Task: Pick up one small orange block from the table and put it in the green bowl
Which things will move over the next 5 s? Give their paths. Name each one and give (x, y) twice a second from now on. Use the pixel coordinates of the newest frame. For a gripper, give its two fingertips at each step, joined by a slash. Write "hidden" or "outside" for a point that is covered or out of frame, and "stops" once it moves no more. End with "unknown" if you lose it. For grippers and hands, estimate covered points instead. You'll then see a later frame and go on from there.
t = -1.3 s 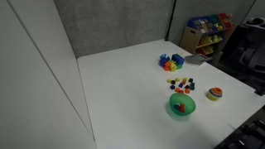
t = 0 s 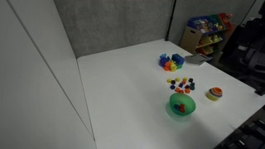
gripper: (263, 53)/(242, 57) (228, 61)/(210, 63) (207, 72)/(192, 73) (197, 81)/(183, 81) (195, 82)/(181, 82) (192, 85)/(179, 84) (187, 90)/(175, 89) (184, 92)/(172, 90) (182, 92)/(172, 90) (182, 90)/(172, 88) (183, 89)/(171, 87)

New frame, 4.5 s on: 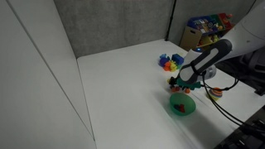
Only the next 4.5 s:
small orange block: (173, 89) (173, 89) (173, 89) (172, 89) (174, 86) (181, 88) (179, 97) (176, 103) stops
gripper: (182, 90)/(172, 88) (183, 89)/(171, 87) (179, 91)/(171, 89) (175, 89)/(171, 88) (176, 84)/(172, 84) (183, 86)/(179, 85) (193, 92)/(185, 92) (201, 87)/(186, 87) (213, 70)/(198, 72) (240, 58)/(227, 61)

